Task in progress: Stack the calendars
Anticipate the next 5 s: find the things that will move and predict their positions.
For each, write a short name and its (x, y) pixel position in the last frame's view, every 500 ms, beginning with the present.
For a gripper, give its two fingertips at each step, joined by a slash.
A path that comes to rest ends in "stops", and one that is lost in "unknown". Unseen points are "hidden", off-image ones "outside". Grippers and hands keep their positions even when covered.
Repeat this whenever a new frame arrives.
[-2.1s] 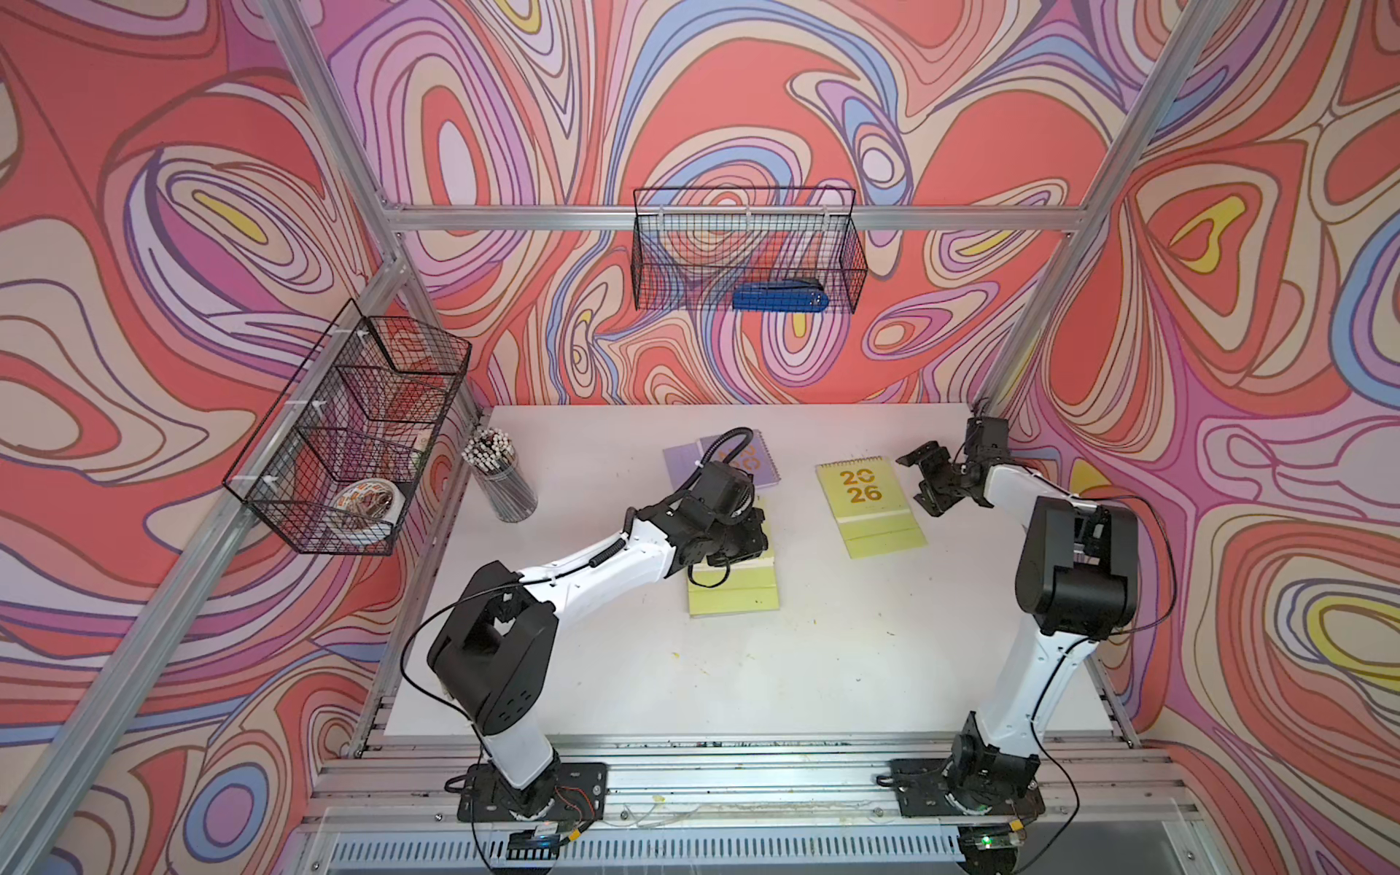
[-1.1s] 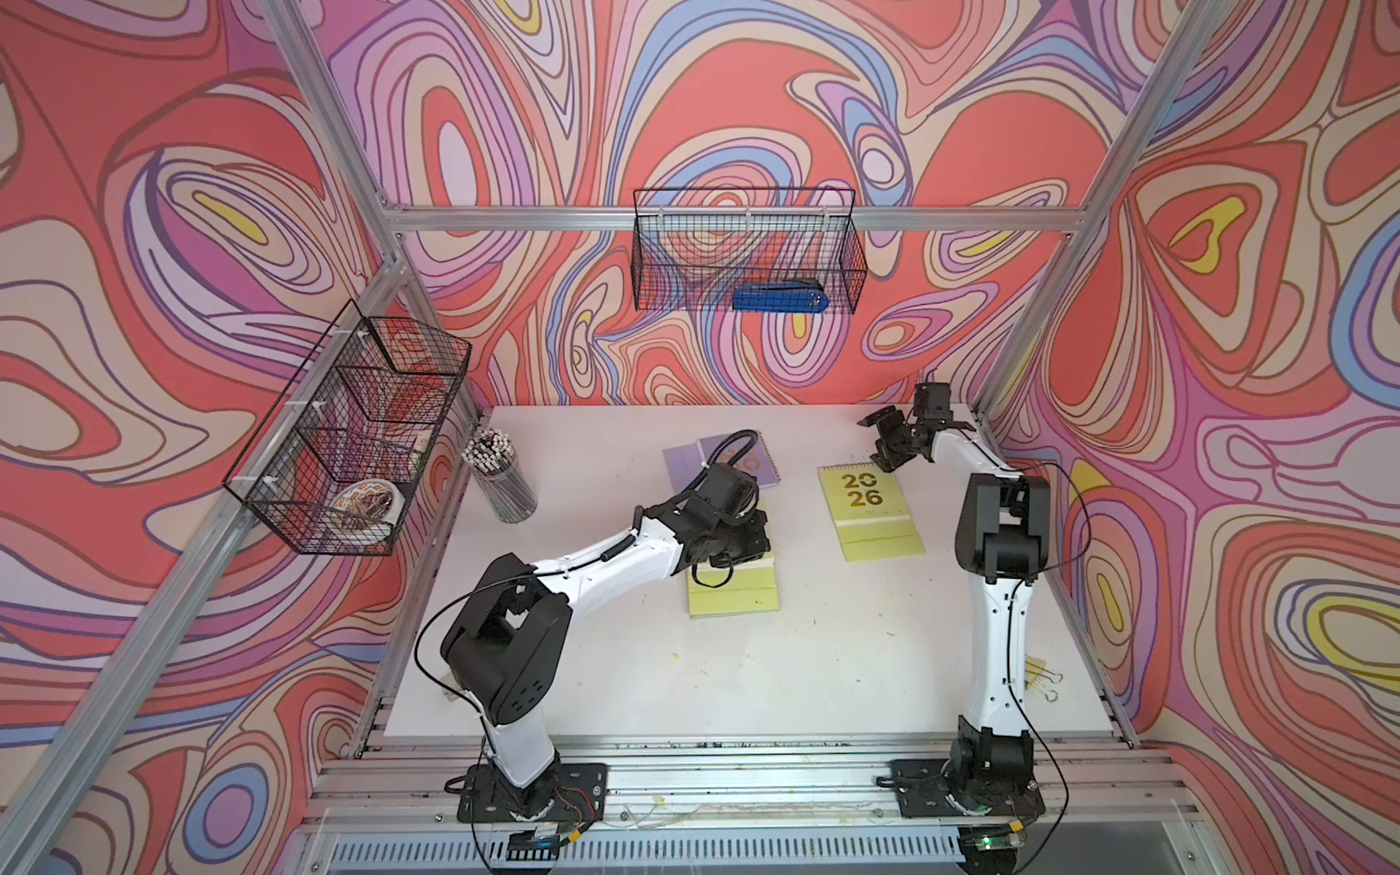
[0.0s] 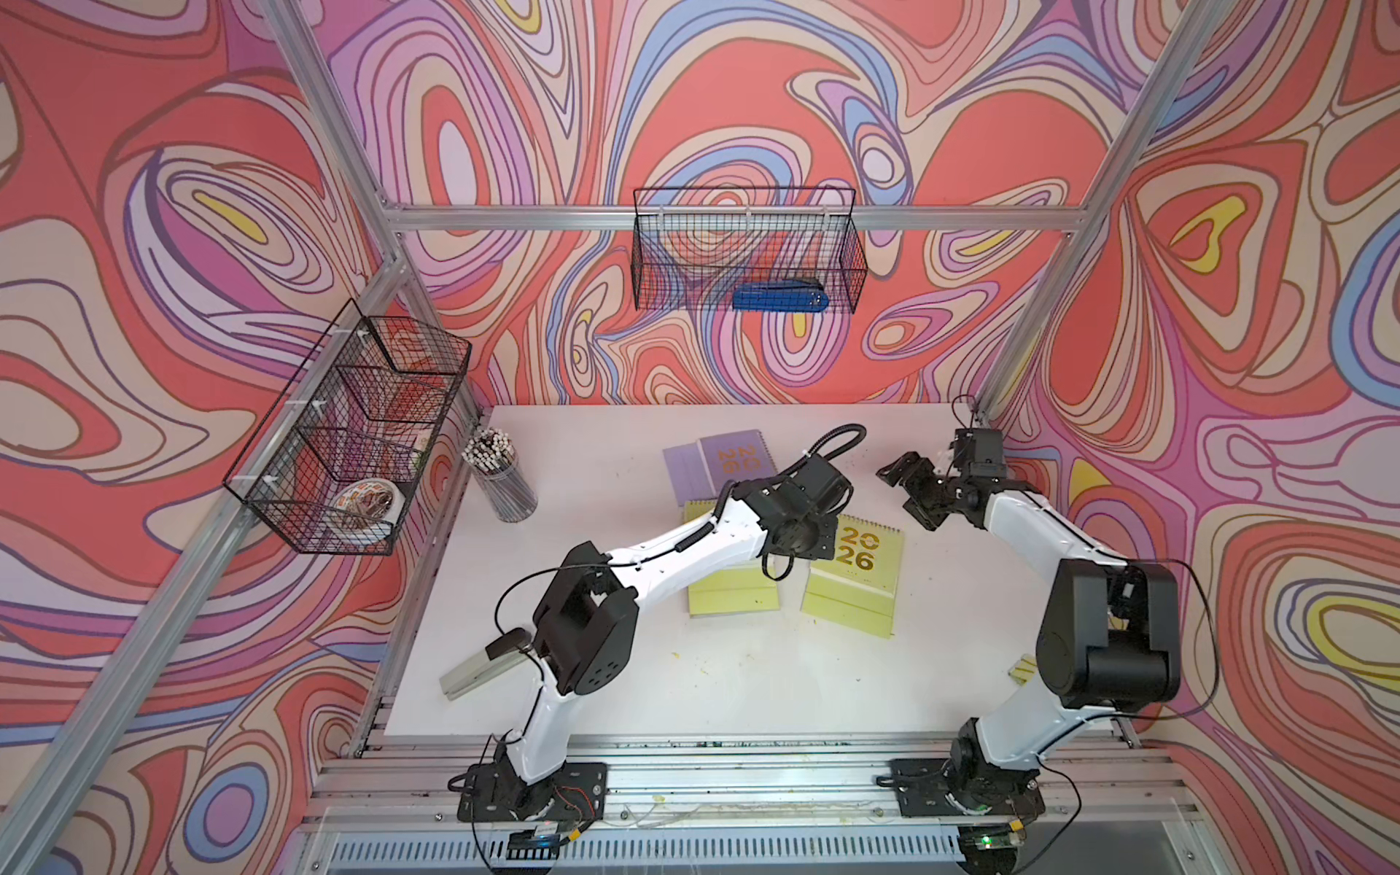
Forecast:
yellow-green 2026 calendar: (855, 575) (855, 575) (855, 575) (852, 568) (848, 556) (851, 551) (862, 544) (832, 535) (772, 533) (739, 538) (732, 542)
robot's left gripper: (815, 542)/(815, 542) (813, 557)/(813, 557) (811, 564)/(811, 564) (809, 565)/(809, 565) (807, 562)/(808, 562) (809, 567)/(809, 567) (815, 555)/(816, 555) (787, 518)/(787, 518) (677, 555)/(677, 555) (662, 570)/(662, 570) (670, 571)/(670, 571)
robot's right gripper: (879, 475)/(904, 506) (879, 545)/(912, 573) (871, 552)/(902, 580) (863, 543)/(887, 569) (858, 539)/(867, 556) (866, 538)/(871, 547) (880, 543)/(883, 546) (869, 524)/(872, 527) (776, 526)/(778, 529) (754, 523)/(756, 526) (750, 532)/(752, 535)

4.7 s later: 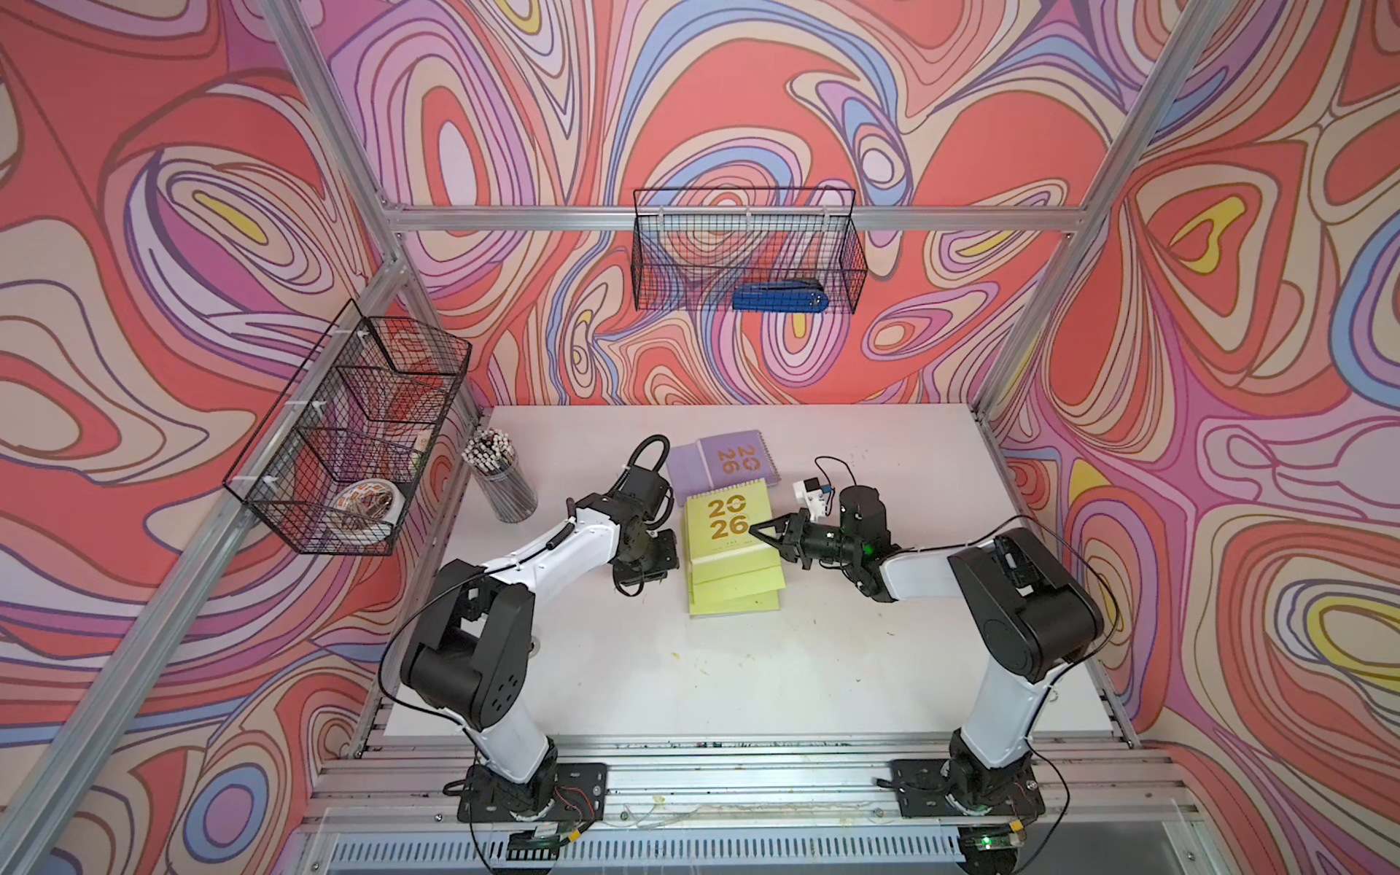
robot's left gripper: (665, 573)/(665, 573) (671, 570)/(672, 570) (675, 565)/(675, 565) (679, 560)/(679, 560) (680, 557)/(680, 557) (683, 549)/(683, 549) (683, 549)/(683, 549) (682, 551)/(682, 550) (679, 549)/(679, 549) (661, 512)/(662, 512) (667, 492)/(667, 492)
robot's right gripper: (750, 529)/(752, 532) (749, 533)/(750, 536) (747, 538)/(753, 546) (748, 529)/(761, 544) (748, 532)/(767, 546) (755, 537)/(779, 552) (751, 540)/(775, 554) (752, 540)/(777, 555) (752, 538)/(777, 552) (794, 472)/(818, 491) (787, 454)/(807, 473)

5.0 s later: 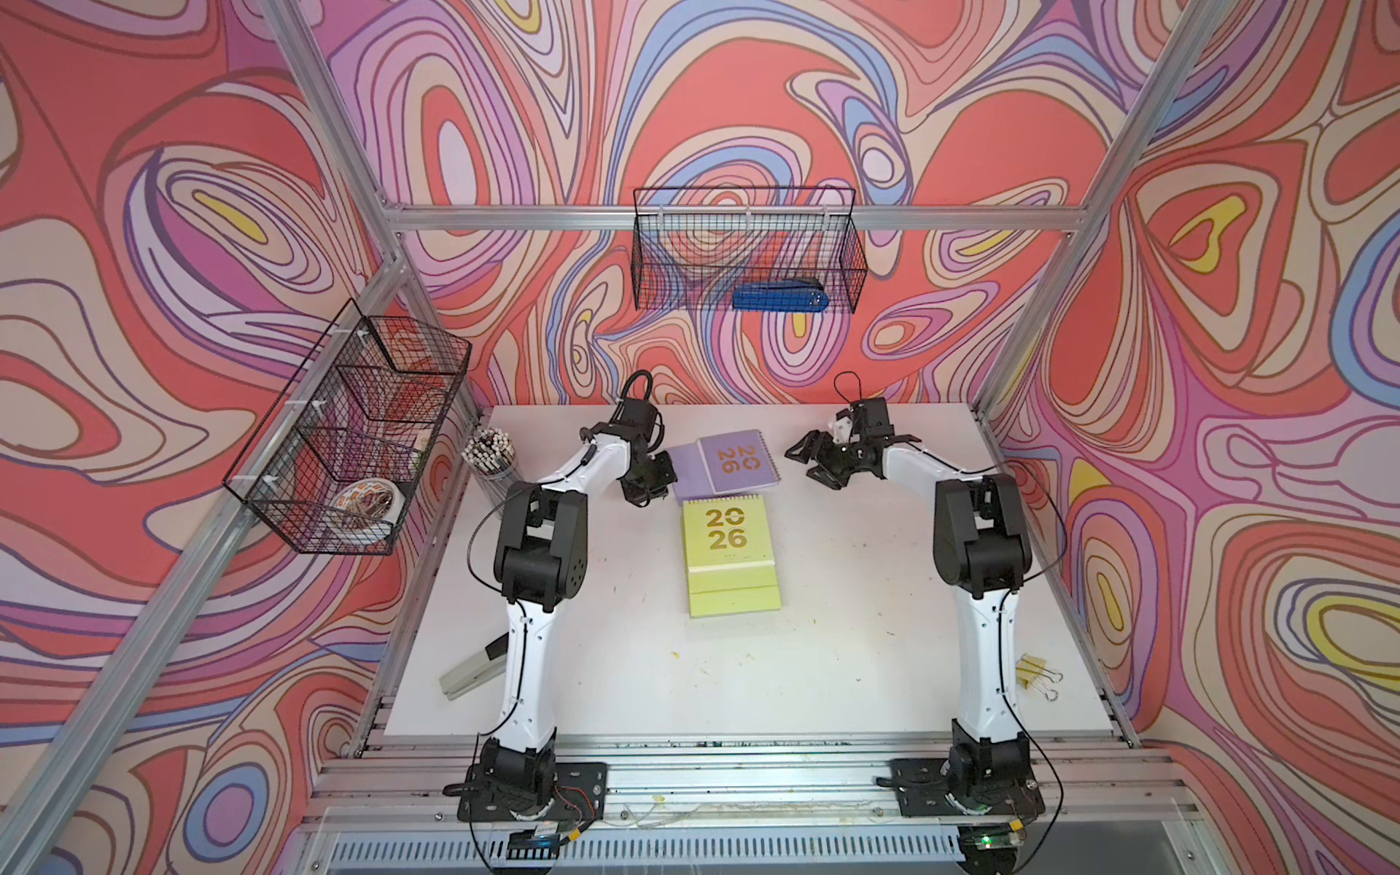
purple 2026 calendar: (722, 464) (722, 464) (720, 458) (720, 453) (720, 429) (739, 446) (794, 446) (809, 463) (809, 483) (808, 495) (796, 504)
robot's left gripper: (667, 492)/(667, 492) (673, 489)/(673, 489) (675, 490)/(675, 490) (674, 490)/(674, 489) (655, 448)/(655, 448) (633, 471)/(644, 466) (659, 449)/(684, 463) (743, 446)/(757, 491) (770, 437)/(781, 482) (797, 473)/(798, 480) (798, 479)/(799, 484)
robot's right gripper: (787, 454)/(807, 473) (772, 449)/(788, 469) (745, 443)/(752, 460) (750, 444)/(751, 448) (759, 420)/(759, 424) (780, 437)/(781, 440) (833, 446)/(837, 444) (847, 474)/(852, 467) (843, 499)/(847, 491) (842, 503)/(845, 495) (834, 507)/(864, 456)

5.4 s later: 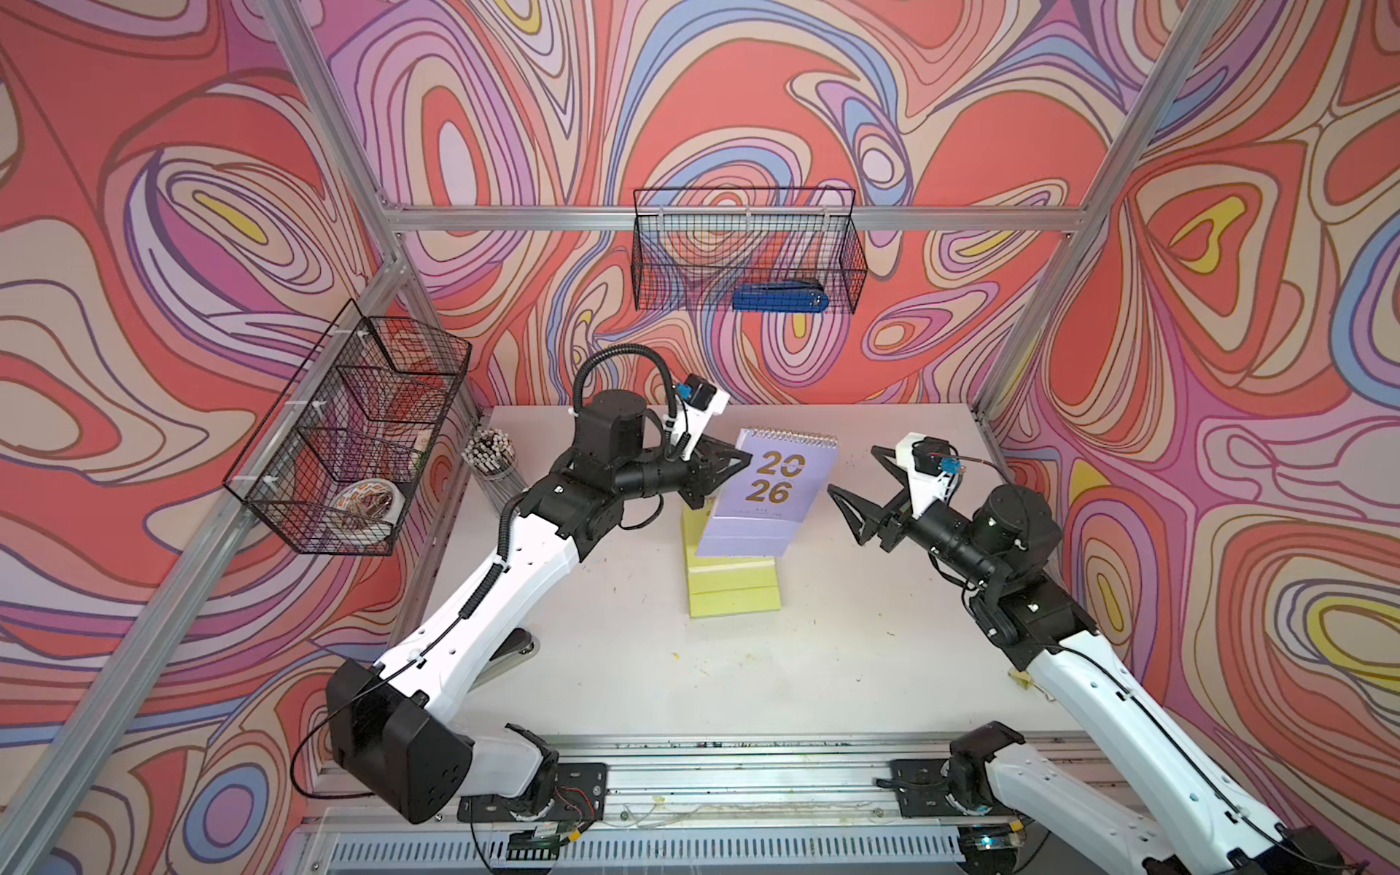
purple 2026 calendar: (768, 492) (757, 476) (759, 481) (768, 475) (770, 472) (772, 502) (756, 527) (740, 544) (734, 543) stops
robot's left gripper: (746, 455)/(748, 457) (707, 429)/(709, 428) (715, 437)/(717, 436) (722, 432)/(724, 430) (723, 432)/(725, 431) (683, 466)/(699, 453) (662, 527)/(680, 512) (660, 558)/(673, 547) (668, 566)/(678, 557) stops
robot's right gripper: (829, 486)/(870, 451) (815, 437)/(845, 434) (806, 424)/(811, 437) (806, 421)/(806, 430) (801, 424)/(800, 426) (800, 458)/(800, 461) (784, 486)/(785, 488) (764, 503)/(765, 506) (758, 501)/(759, 503) stops

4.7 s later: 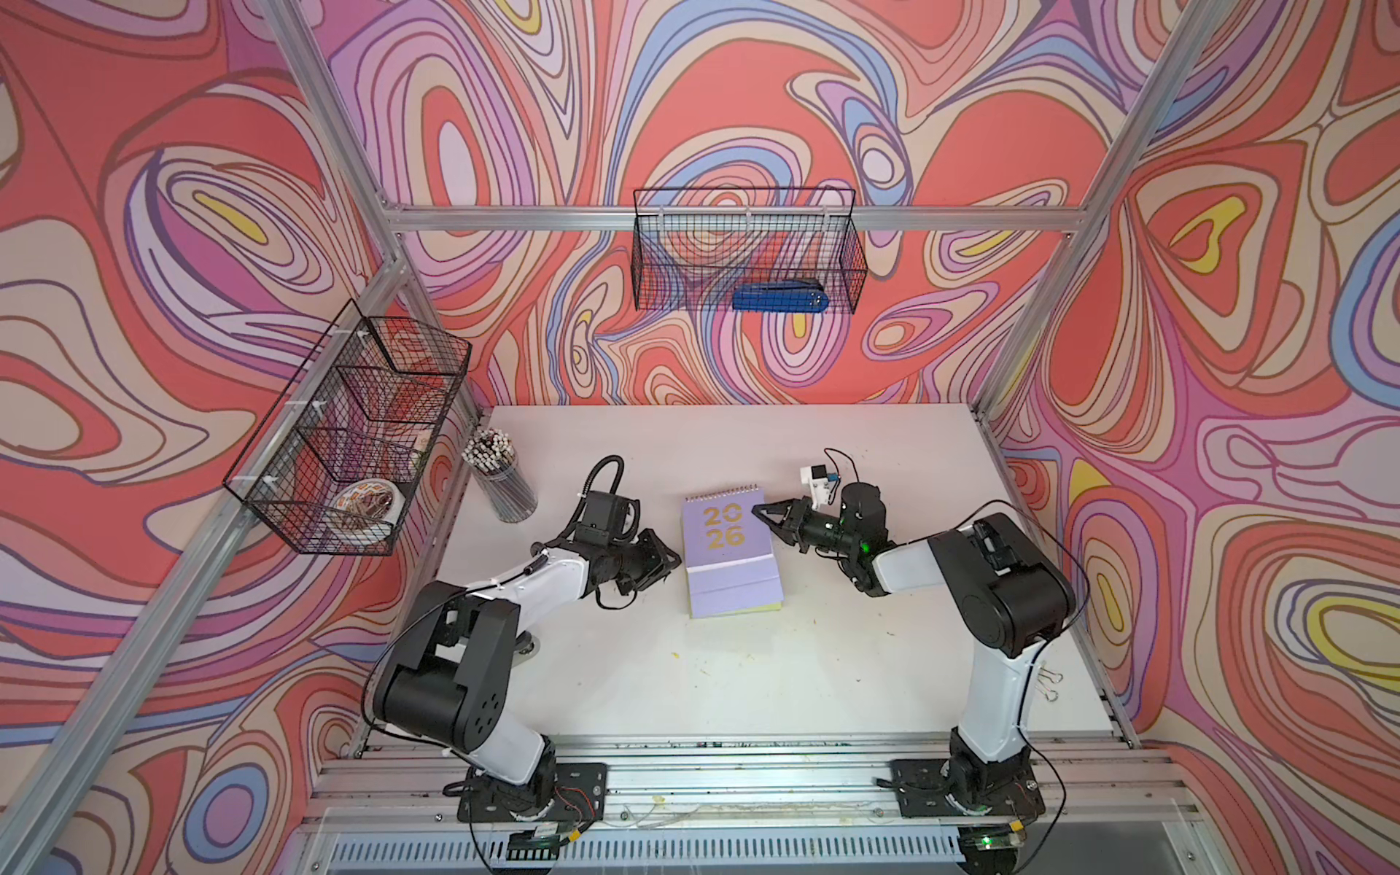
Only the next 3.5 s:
robot's left gripper: (670, 570)/(680, 561) (670, 570)/(680, 561) (670, 570)/(681, 561) (663, 568)/(677, 558) (608, 542)/(657, 526) (553, 523)/(609, 527) (543, 543)/(596, 545) (531, 532)/(583, 527)
robot's right gripper: (754, 509)/(755, 512) (751, 503)/(755, 511) (750, 500)/(760, 514) (751, 487)/(776, 507) (821, 473)/(863, 484) (888, 517)/(945, 525) (891, 517)/(946, 524) (897, 496)/(949, 505)

